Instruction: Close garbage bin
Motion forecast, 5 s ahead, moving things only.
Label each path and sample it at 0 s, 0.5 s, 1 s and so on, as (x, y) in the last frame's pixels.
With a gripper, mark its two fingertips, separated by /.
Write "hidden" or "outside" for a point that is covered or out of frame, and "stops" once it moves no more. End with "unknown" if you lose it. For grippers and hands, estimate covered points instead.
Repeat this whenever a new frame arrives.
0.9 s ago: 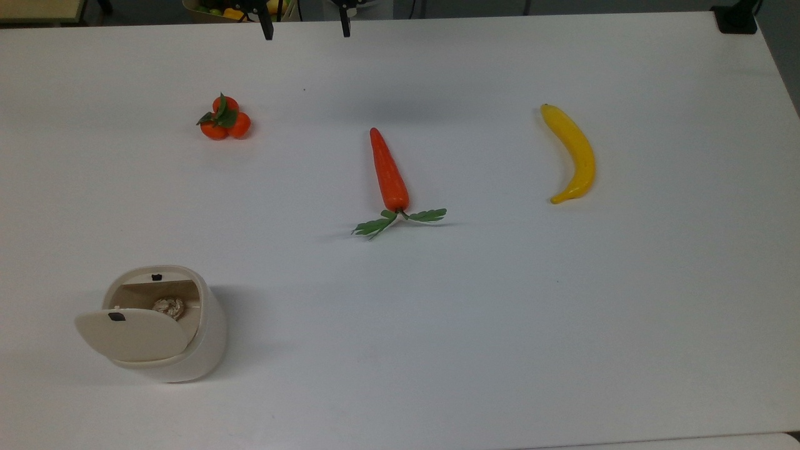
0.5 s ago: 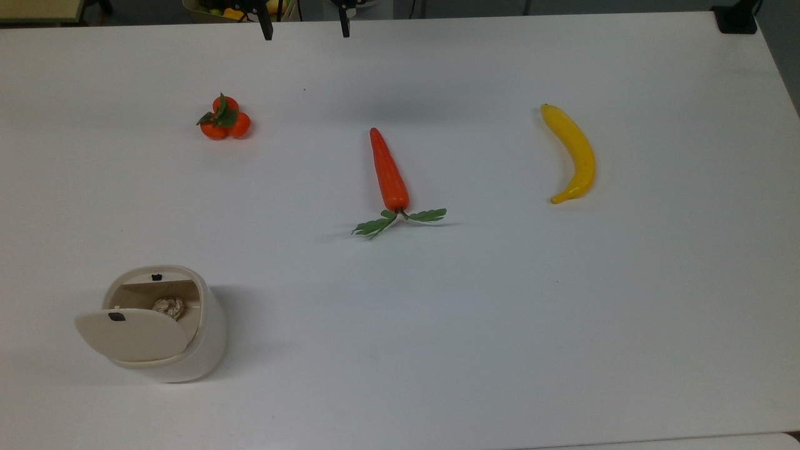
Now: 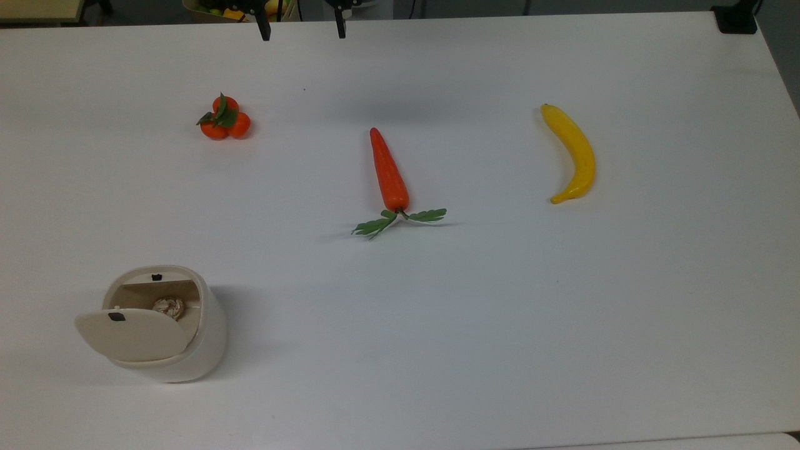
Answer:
gripper: (270, 40)/(339, 37) (293, 48)/(320, 46) (306, 48)/(307, 48) (293, 84)/(293, 84) (255, 134)/(256, 134) (177, 194)/(178, 195) (87, 247)/(88, 248) (87, 293)/(87, 293) (99, 322)/(99, 322) (97, 324)/(98, 325) (90, 325)/(91, 325)

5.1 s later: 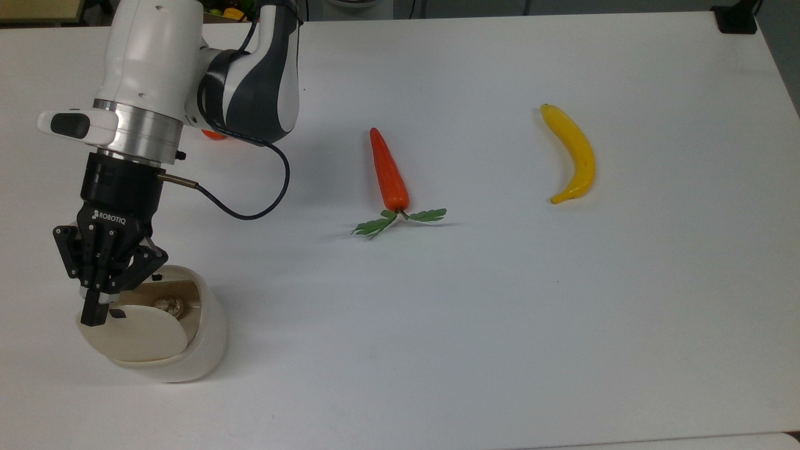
white garbage bin lid: (132, 333) (137, 324) (141, 317) (147, 314) stops
gripper: (90, 324)/(90, 325) (94, 319)/(95, 319) (121, 297)/(122, 297) (142, 291)/(142, 292) (158, 284)/(159, 284) (159, 283)/(159, 283) (147, 269)/(148, 269) (185, 176)/(198, 178) (218, 36)/(282, 41) (285, 1)/outside (303, 33)/(374, 31)

